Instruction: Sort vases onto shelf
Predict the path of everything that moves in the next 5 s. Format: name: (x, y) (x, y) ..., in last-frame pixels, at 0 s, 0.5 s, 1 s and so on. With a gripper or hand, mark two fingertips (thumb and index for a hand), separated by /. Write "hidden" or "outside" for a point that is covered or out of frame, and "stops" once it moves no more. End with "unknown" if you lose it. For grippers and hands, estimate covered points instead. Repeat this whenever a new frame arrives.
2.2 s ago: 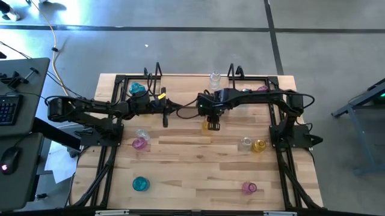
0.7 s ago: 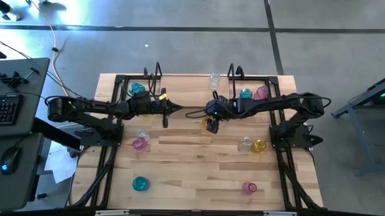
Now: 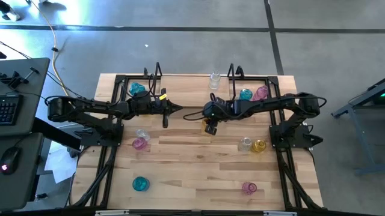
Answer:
amber glass vase: (206, 127) (199, 111) (196, 91) (197, 81) (199, 79) stops
human hand: outside outside outside outside (221, 209)/(222, 202) (220, 207)/(221, 200) (219, 206)/(222, 199) (219, 204)/(223, 197) (219, 202)/(223, 196) (228, 204)/(234, 198) (240, 206)/(246, 201)
robot's right gripper: (205, 119)/(206, 115) (199, 116)/(200, 112) (194, 83)/(196, 79) (196, 77)/(198, 74) (198, 76)/(200, 72) (197, 75)/(199, 72) (197, 76)/(199, 72) (197, 77)/(201, 71) (196, 76)/(200, 70) (200, 69)/(204, 62) (215, 72)/(220, 66)

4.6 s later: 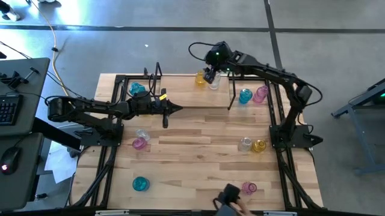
human hand: (231, 205)/(238, 199) (242, 206)/(248, 201) (240, 206)/(245, 200) (243, 206)/(247, 201) (246, 207)/(250, 201) (248, 208)/(251, 201) (248, 206)/(252, 199) (231, 207)/(236, 201) (223, 204)/(229, 199) stops
robot's right gripper: (205, 69)/(209, 62) (214, 73)/(219, 66) (213, 76)/(218, 70) (215, 74)/(217, 71) (217, 73)/(220, 70) (217, 74)/(221, 69) (217, 70)/(222, 65) (204, 71)/(207, 65) (198, 76)/(202, 68) stops

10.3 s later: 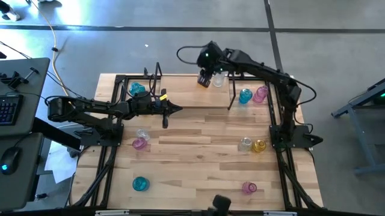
teal glass vase: (138, 91) (138, 91) hidden hidden hidden (138, 91) (138, 91) (138, 91) (135, 88) (133, 76) (144, 64)
robot's left gripper: (183, 108)/(183, 108) (183, 111)/(183, 111) (185, 114)/(185, 114) (161, 97)/(161, 97) (139, 88)/(139, 88) (138, 81)/(138, 81) (136, 82)/(137, 83) (135, 86)/(137, 89) (134, 87)/(135, 88) (128, 76)/(129, 77) (135, 55)/(136, 56)
robot's right gripper: (201, 72)/(203, 68) (199, 88)/(200, 88) (211, 93)/(211, 93) (214, 95)/(214, 95) (212, 101)/(212, 101) (212, 101)/(212, 101) stops

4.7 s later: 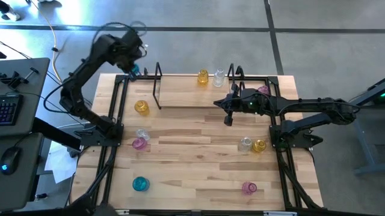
teal glass vase: (133, 68) (151, 61) (174, 83) (181, 94) (183, 93) (184, 92) (183, 91) (182, 91) (181, 90) stops
robot's left gripper: (128, 66)/(128, 67) (146, 62)/(147, 63) (172, 81)/(173, 82) (180, 90)/(181, 91) (182, 88)/(184, 90) (182, 87)/(184, 90) (182, 87)/(184, 90) (182, 87)/(183, 90) (182, 84)/(183, 88) stops
robot's right gripper: (214, 103)/(214, 103) (214, 103)/(214, 103) (211, 110)/(211, 110) stops

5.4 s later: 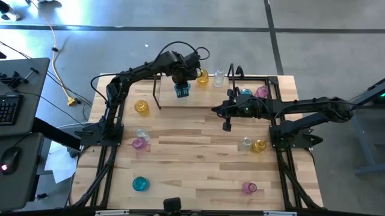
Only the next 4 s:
robot's left gripper: (182, 82)/(183, 86) (180, 77)/(181, 82) (183, 85)/(184, 88) (175, 86)/(175, 86) (164, 83)/(164, 83) stops
robot's right gripper: (211, 110)/(211, 110) (211, 109)/(211, 109) (205, 106)/(205, 105) (188, 95)/(192, 88) (177, 89)/(183, 80) (180, 84)/(186, 75) (181, 82)/(188, 74) (181, 82)/(187, 73) (181, 93)/(181, 92)

